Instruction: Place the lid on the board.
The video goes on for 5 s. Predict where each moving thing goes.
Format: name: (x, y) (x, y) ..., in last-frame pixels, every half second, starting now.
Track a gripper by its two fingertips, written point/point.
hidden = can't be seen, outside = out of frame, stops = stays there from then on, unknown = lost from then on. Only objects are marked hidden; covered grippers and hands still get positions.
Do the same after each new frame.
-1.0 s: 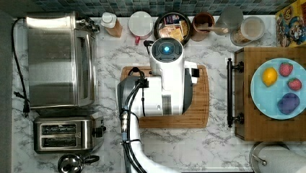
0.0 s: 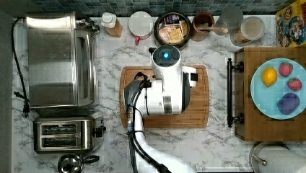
gripper: (174, 97)/(170, 92) (179, 105)/(176, 101) (188, 100)/(186, 96) (192, 96)/(190, 92) (192, 95)/(190, 92) (194, 102)/(191, 94) (198, 108)/(190, 91) (193, 113)/(186, 95) (196, 111)/(189, 93) (196, 110)/(189, 92) (194, 109)/(187, 90)

